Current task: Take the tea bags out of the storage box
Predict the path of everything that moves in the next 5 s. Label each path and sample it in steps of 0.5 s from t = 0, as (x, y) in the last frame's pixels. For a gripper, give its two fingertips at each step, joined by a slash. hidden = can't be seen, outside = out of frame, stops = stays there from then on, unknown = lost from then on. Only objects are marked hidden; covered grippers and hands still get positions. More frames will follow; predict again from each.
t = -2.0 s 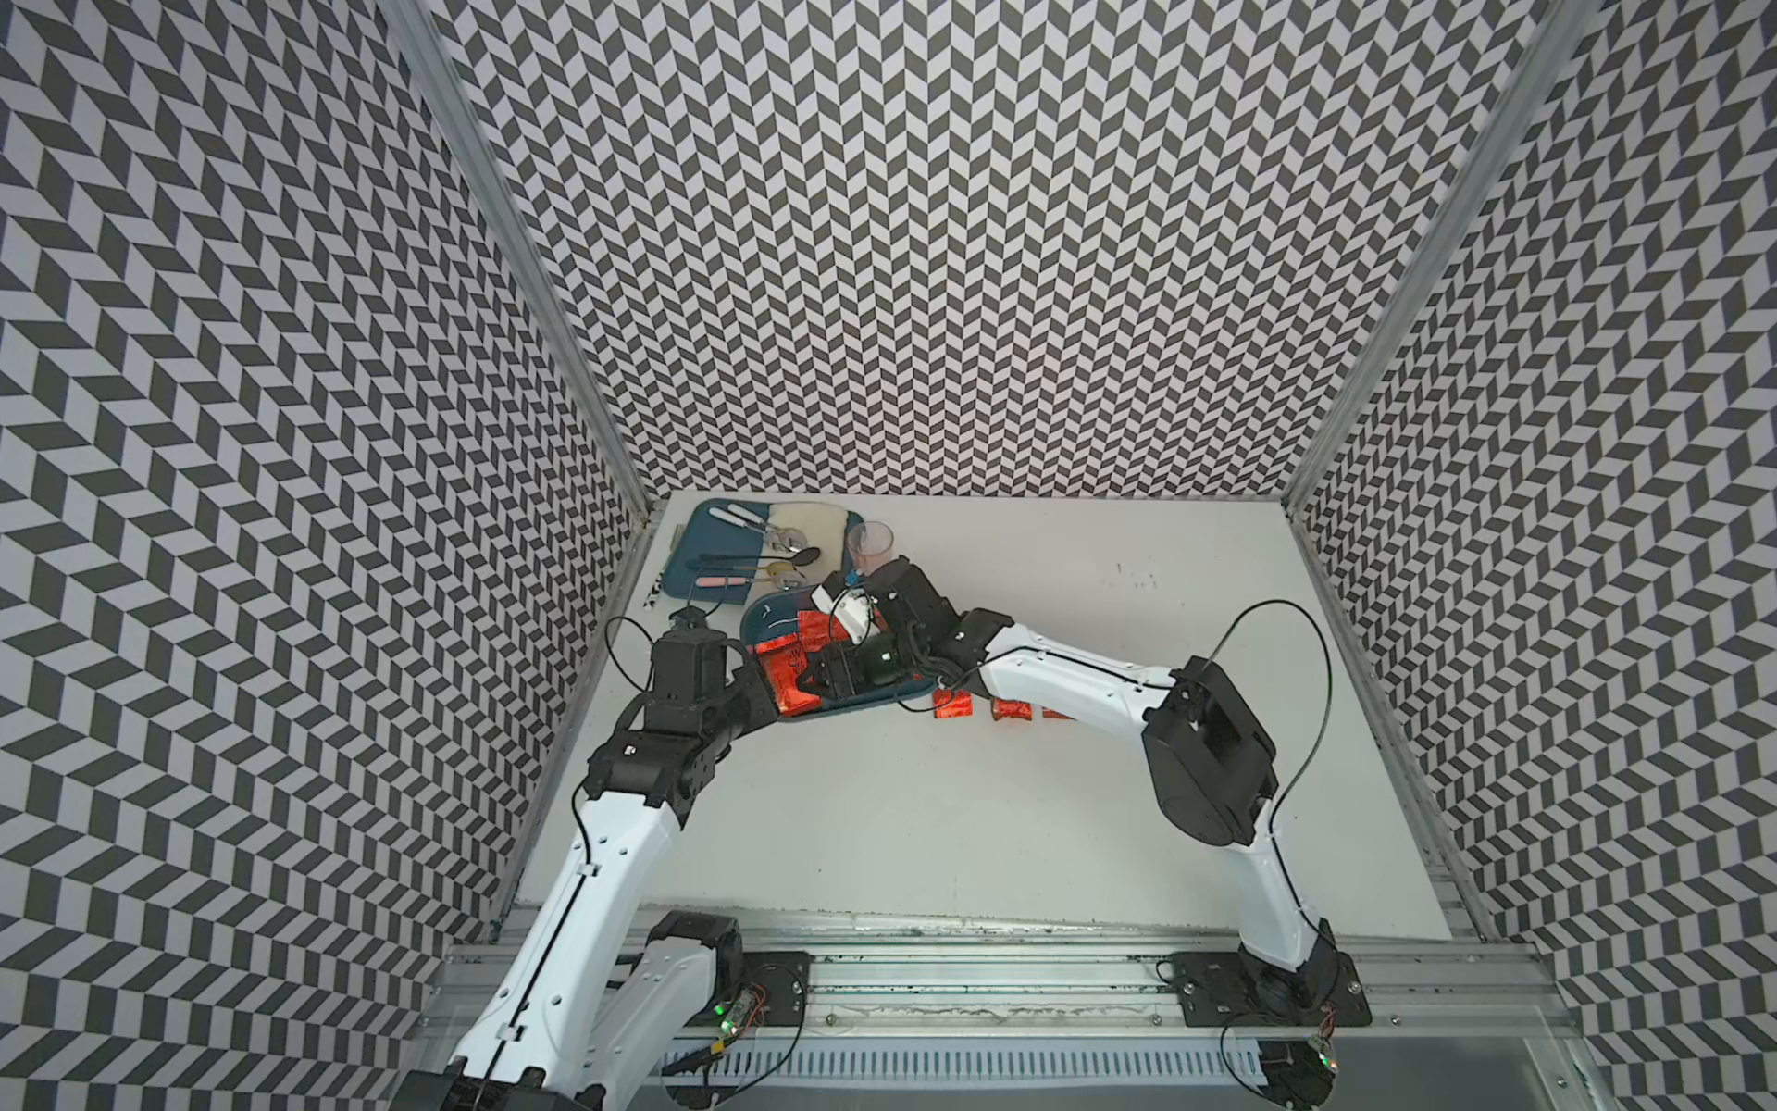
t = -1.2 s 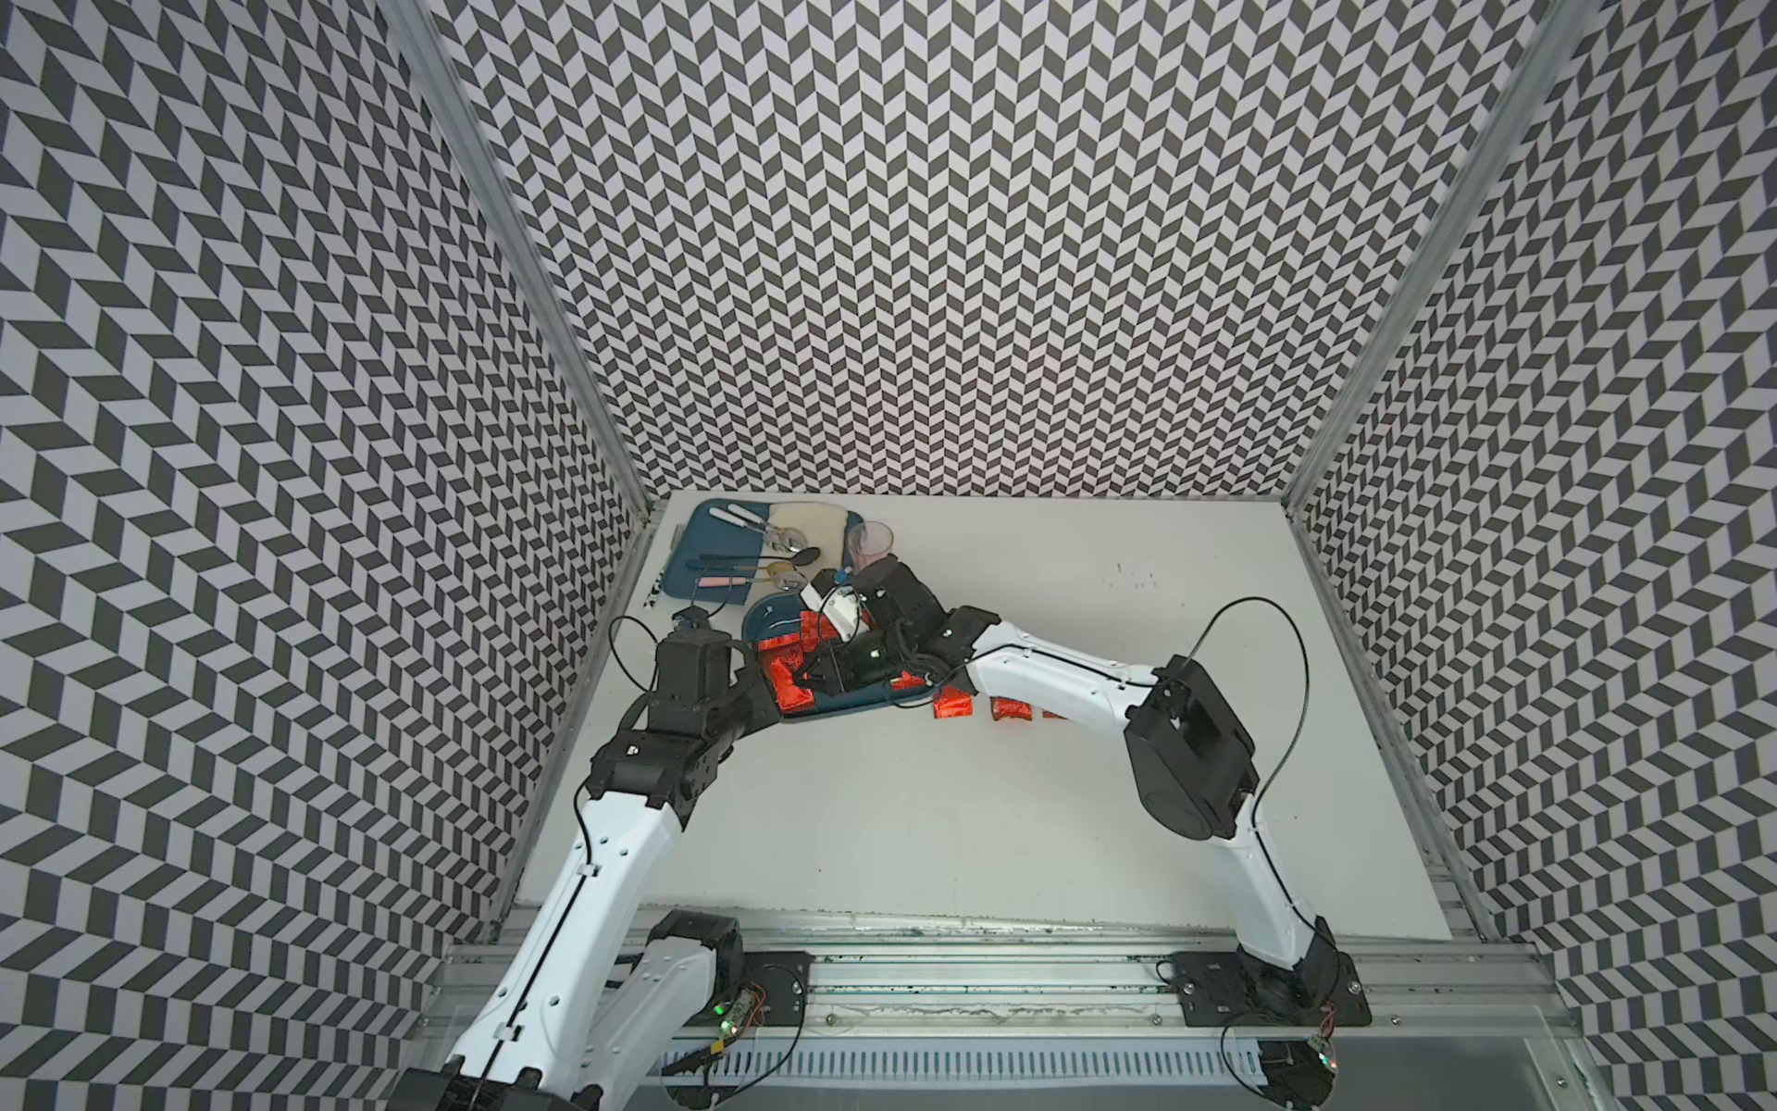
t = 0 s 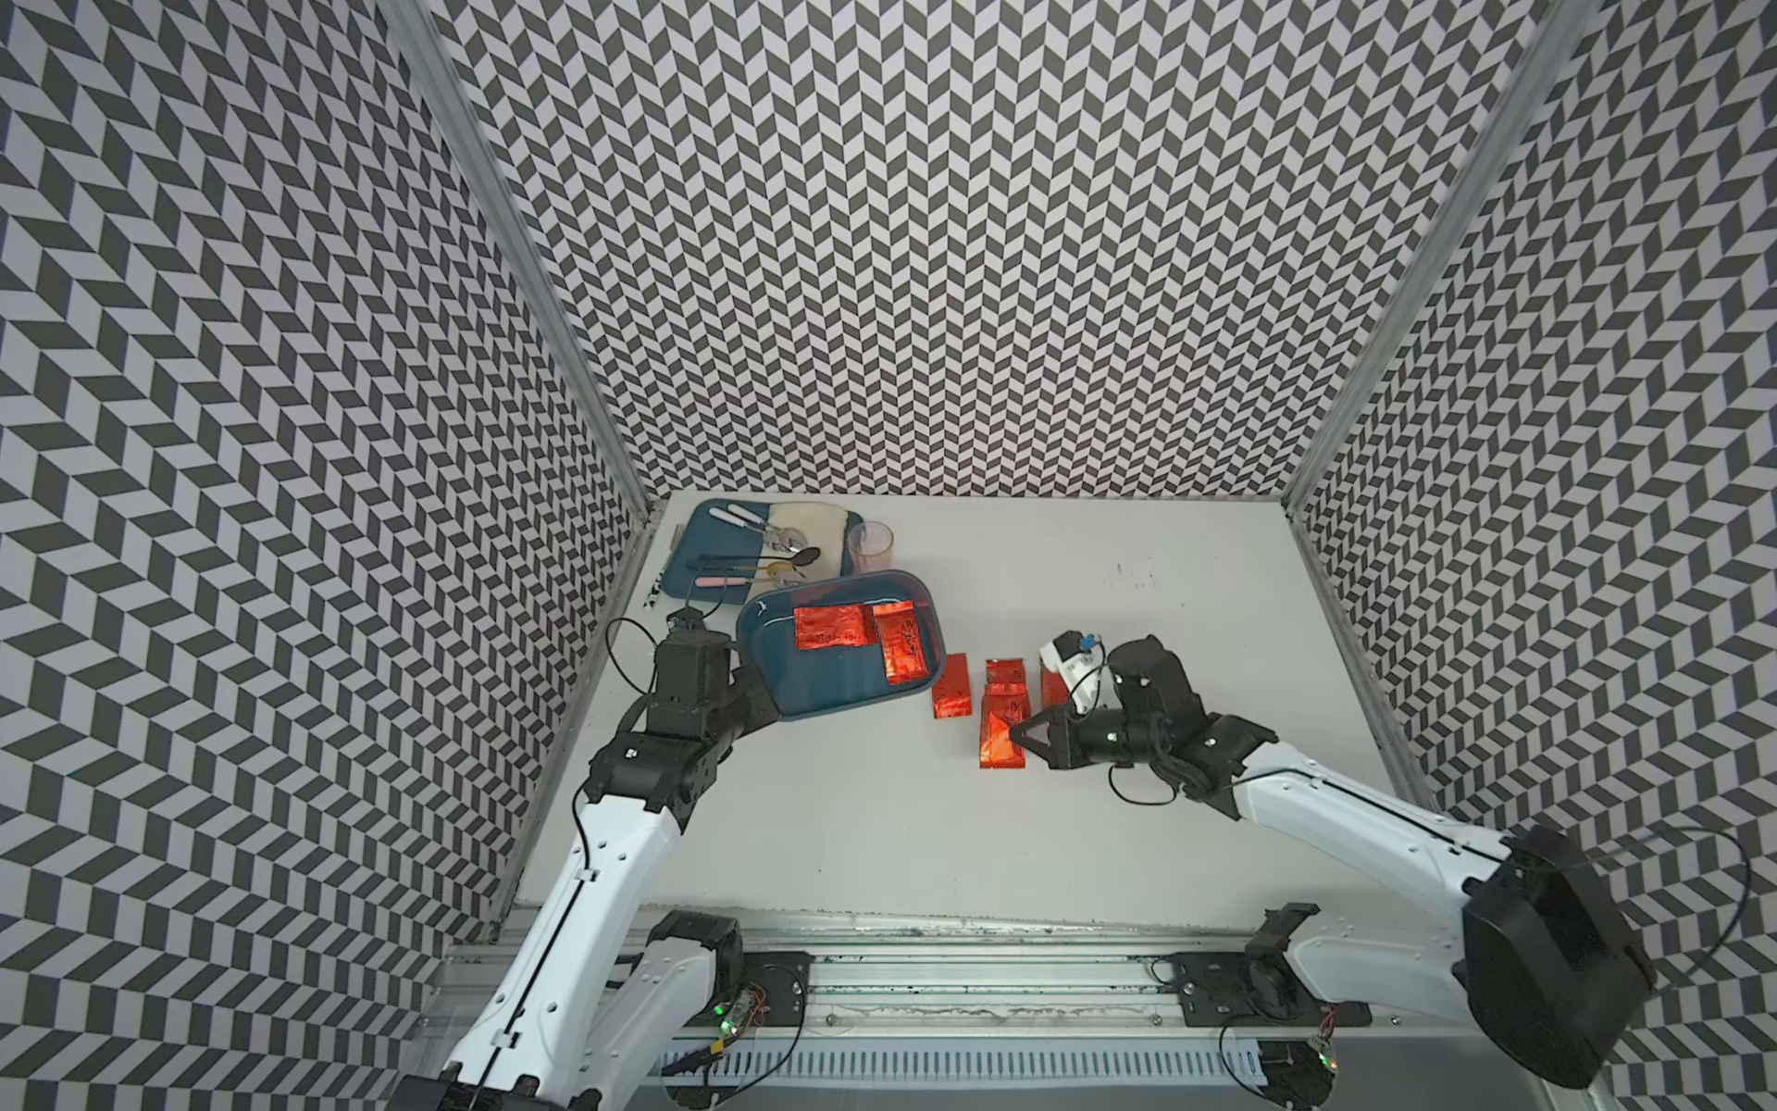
red tea bag: (1002, 728) (978, 773) (965, 796) stops
robot's right gripper: (1009, 736)/(1010, 736) (972, 802)/(972, 802) (975, 808)/(976, 807) (972, 807)/(974, 807) (973, 801)/(987, 798) (932, 700)/(947, 693) (845, 650)/(867, 640) (840, 664)/(862, 629) (837, 655)/(851, 619) stops

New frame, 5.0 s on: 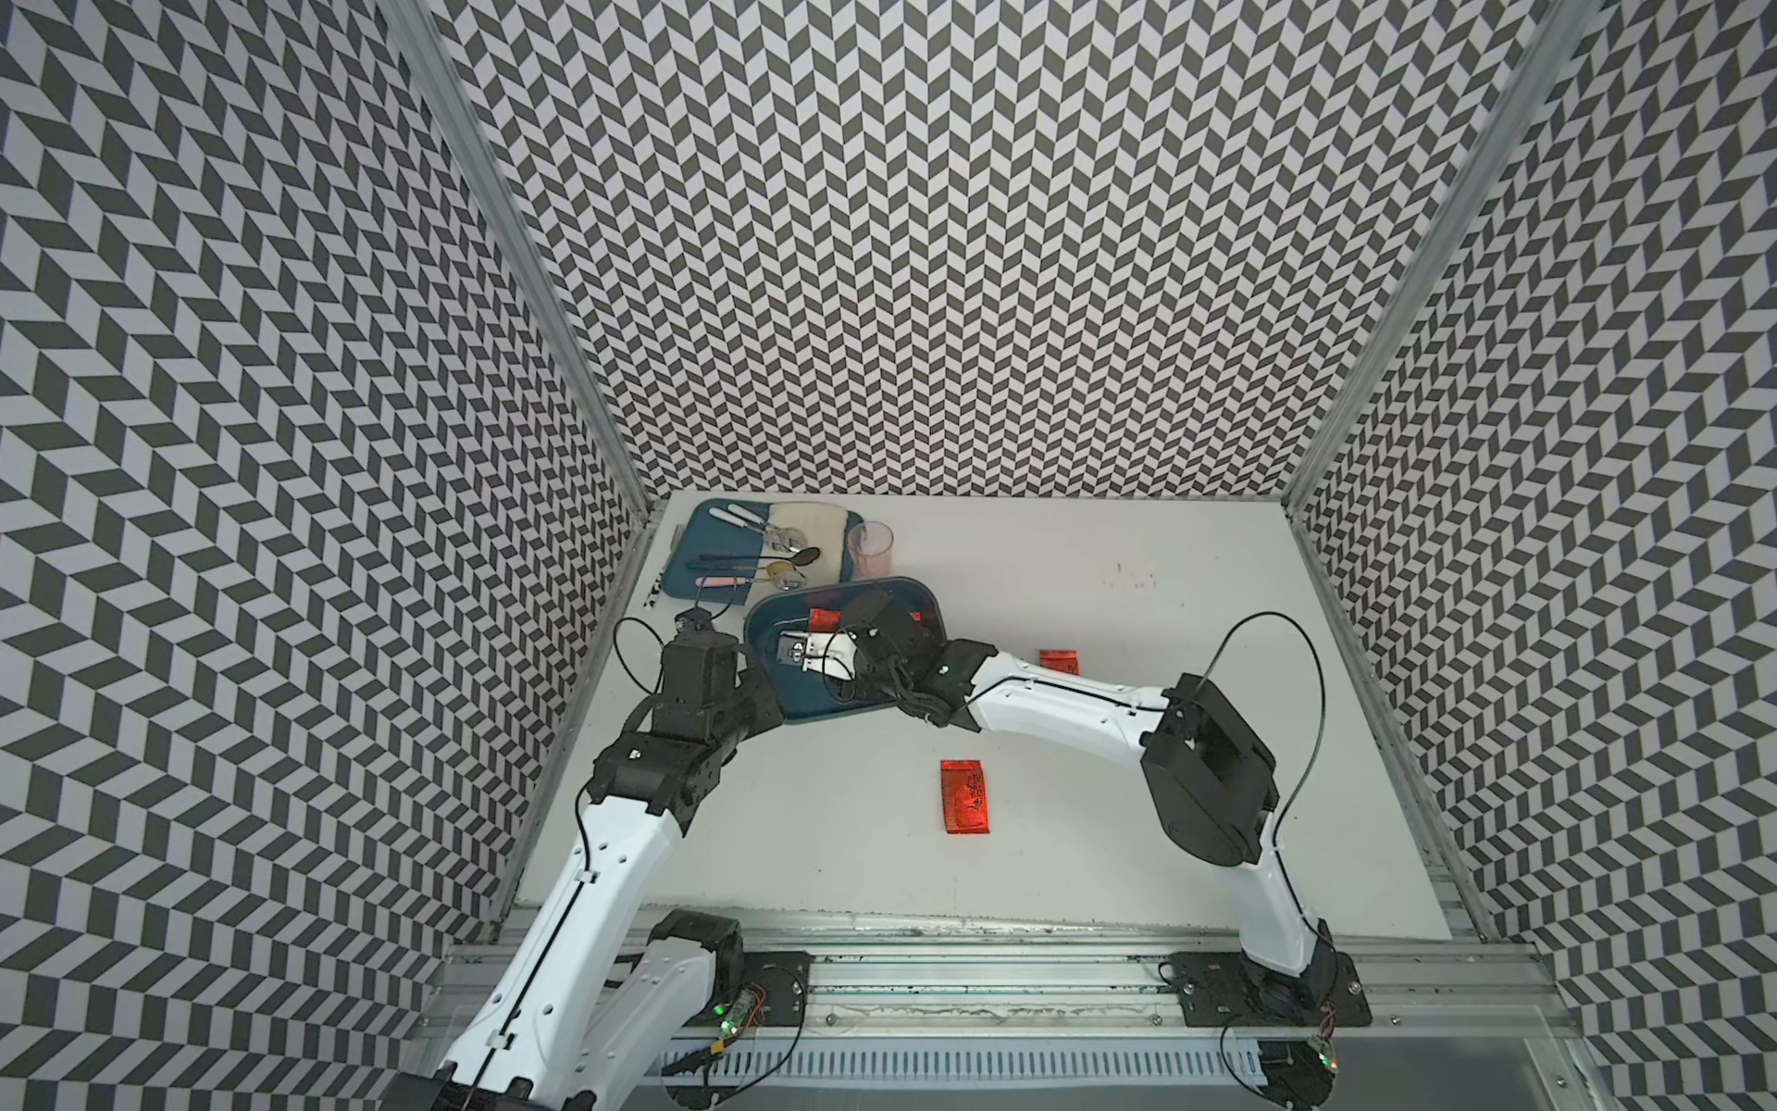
red tea bag: (841, 628) (839, 622) hidden (963, 636) (1022, 789) stops
robot's right gripper: (834, 650)/(839, 625) (837, 637)/(838, 635) (844, 598)/(845, 596) (966, 630)/(967, 629) (1027, 775)/(1028, 775) (1036, 782)/(1037, 782) (1044, 783)/(1047, 784) (1040, 767)/(1065, 770) (1000, 785)/(1053, 774) stops

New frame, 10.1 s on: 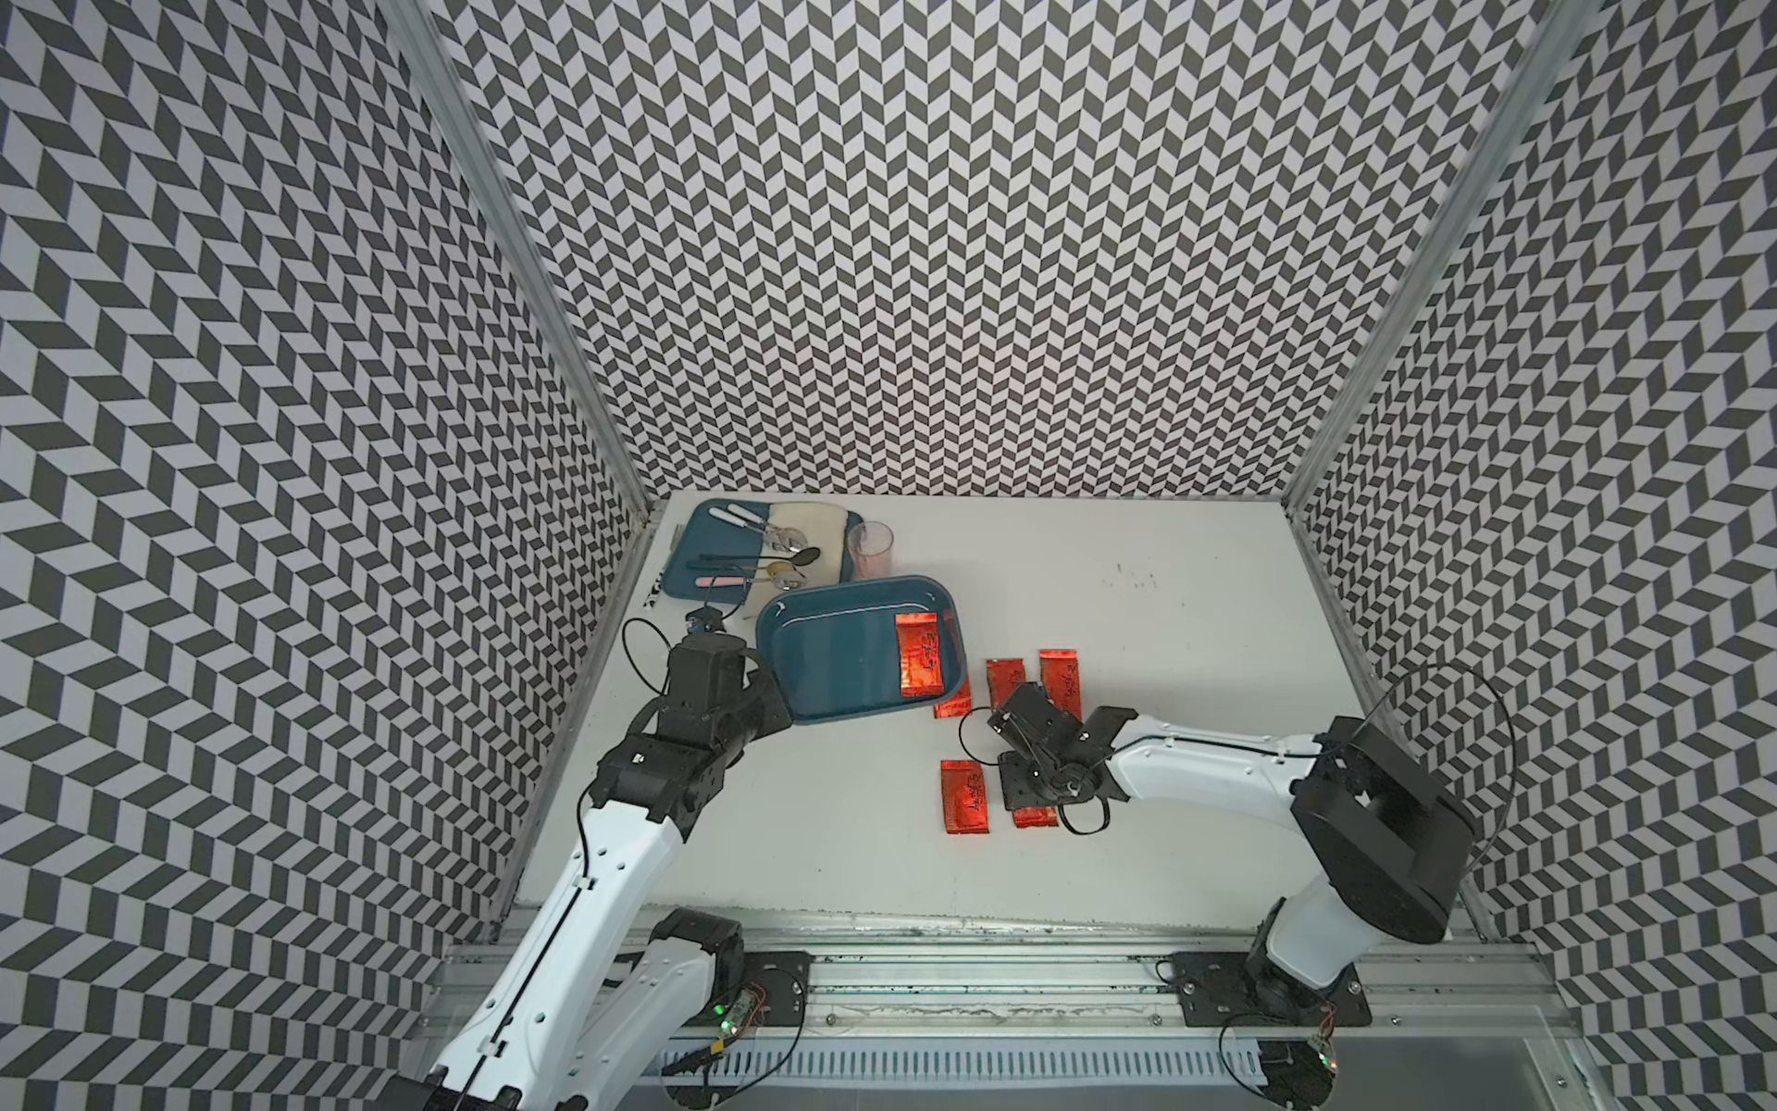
red tea bag: (919, 655) (919, 655) (921, 655) (922, 658) (925, 661) (927, 661) (933, 641) (1052, 672) (1094, 797) (1075, 792) (1075, 792)
robot's right gripper: (1006, 787)/(1047, 783) (1002, 786)/(1053, 782) (953, 661)/(999, 655) (875, 647)/(914, 637) (907, 651)/(935, 642) (916, 646)/(921, 644) (913, 629)/(915, 629) (1041, 655)/(1043, 654) (1082, 784)/(1084, 783) (1063, 779)/(1064, 778) (1061, 780)/(1068, 778)

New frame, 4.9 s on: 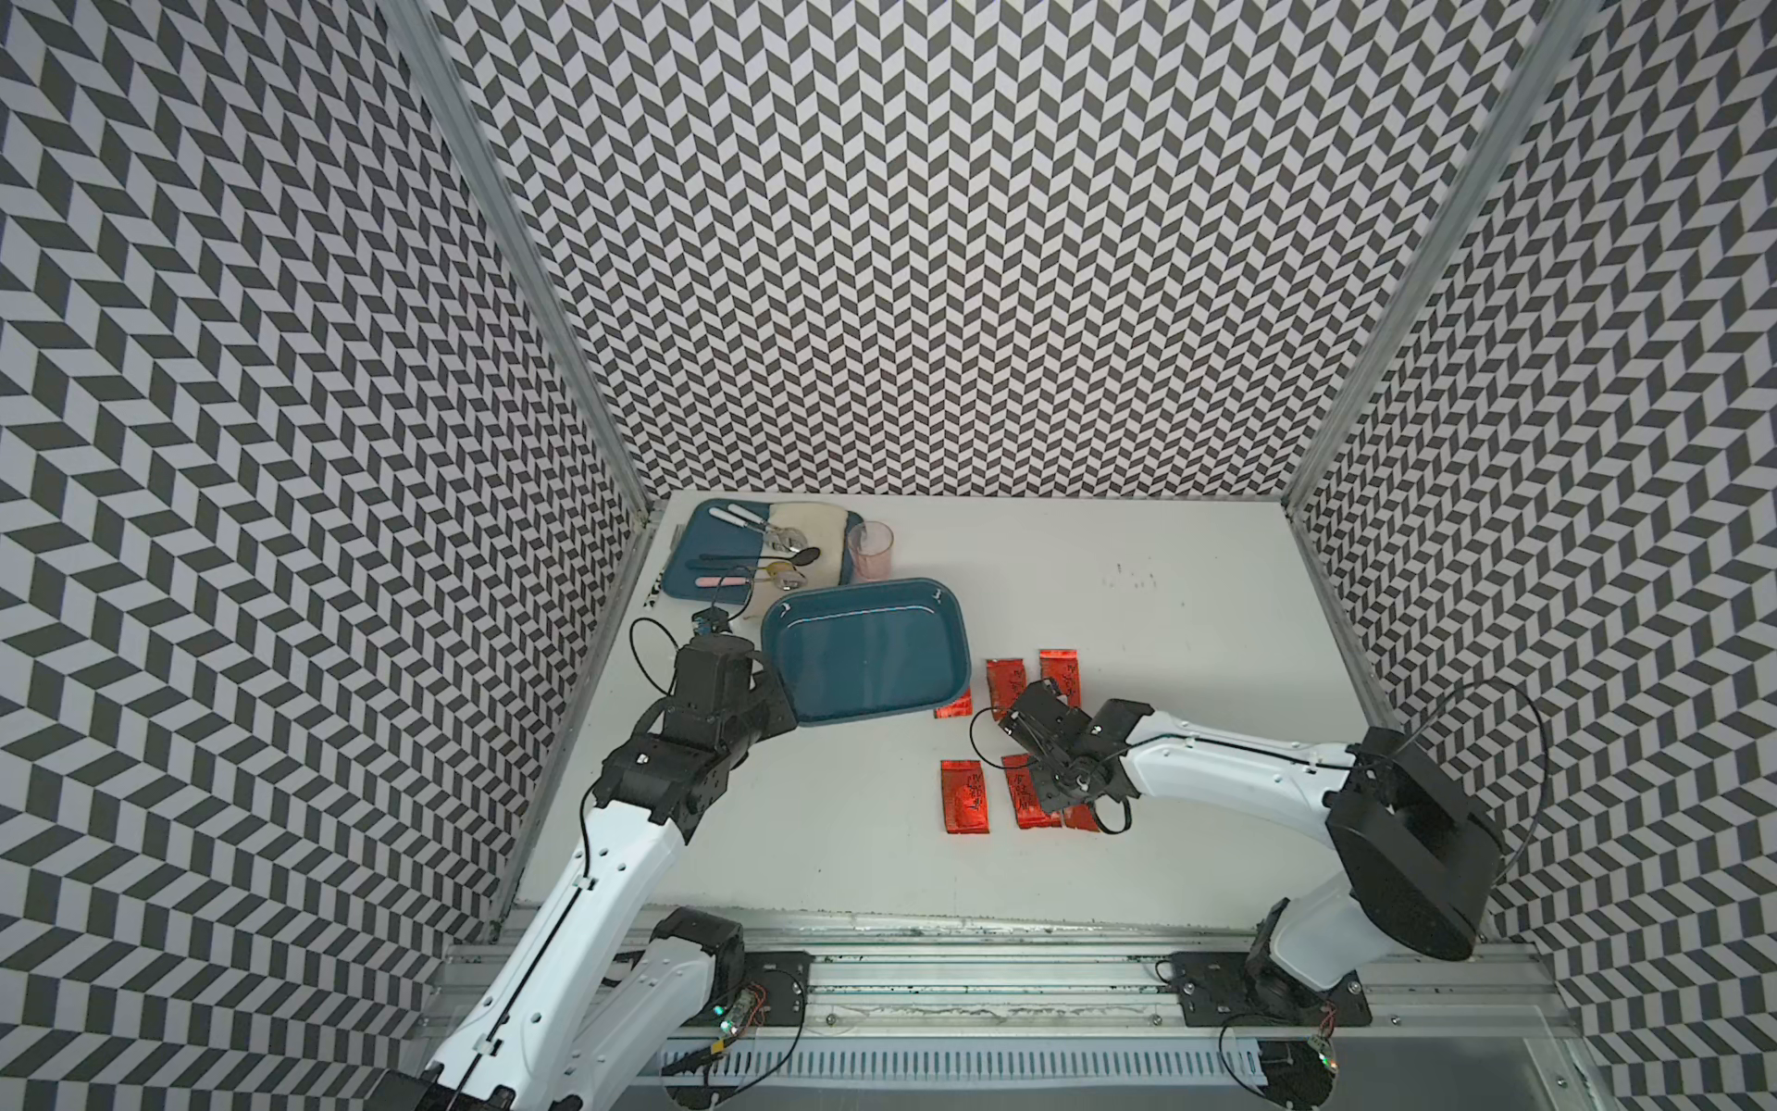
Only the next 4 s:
teal storage box: (866, 653) (866, 653) (858, 664) (863, 703) (854, 711) stops
robot's left gripper: (772, 687)/(777, 685) (772, 687)/(777, 685) (770, 698)/(776, 696) (776, 739)/(781, 736) (761, 748)/(773, 742) (721, 728)/(783, 691) (688, 693)/(758, 667) (697, 657)/(762, 644) (707, 644)/(777, 636)
robot's right gripper: (1062, 779)/(1066, 778) (1061, 783)/(1071, 780) (1082, 705)/(1101, 703) (1080, 694)/(1099, 692) (1071, 697)/(1090, 694) (1076, 674)/(1129, 670) (1187, 658)/(1266, 676) (1208, 643)/(1281, 665) (1187, 624)/(1259, 635)

